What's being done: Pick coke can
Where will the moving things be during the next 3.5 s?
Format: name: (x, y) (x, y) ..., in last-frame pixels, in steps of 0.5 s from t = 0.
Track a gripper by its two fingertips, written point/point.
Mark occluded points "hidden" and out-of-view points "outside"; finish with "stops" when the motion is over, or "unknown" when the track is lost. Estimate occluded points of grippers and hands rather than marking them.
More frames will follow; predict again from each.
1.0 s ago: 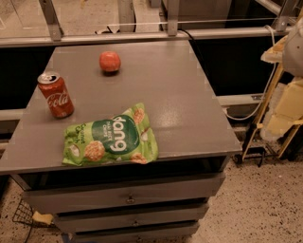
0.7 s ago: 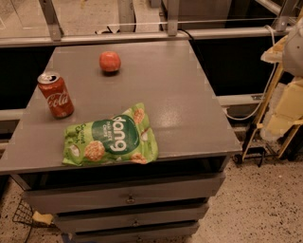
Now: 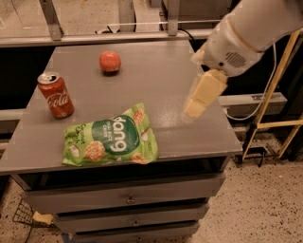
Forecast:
robot gripper: (187, 120)/(192, 59) (140, 108)/(158, 56) (137, 105)/(156, 53) (107, 108)/(122, 59) (80, 111)/(94, 63) (55, 113)/(72, 66) (44, 105)/(60, 69) (37, 97)/(53, 72)

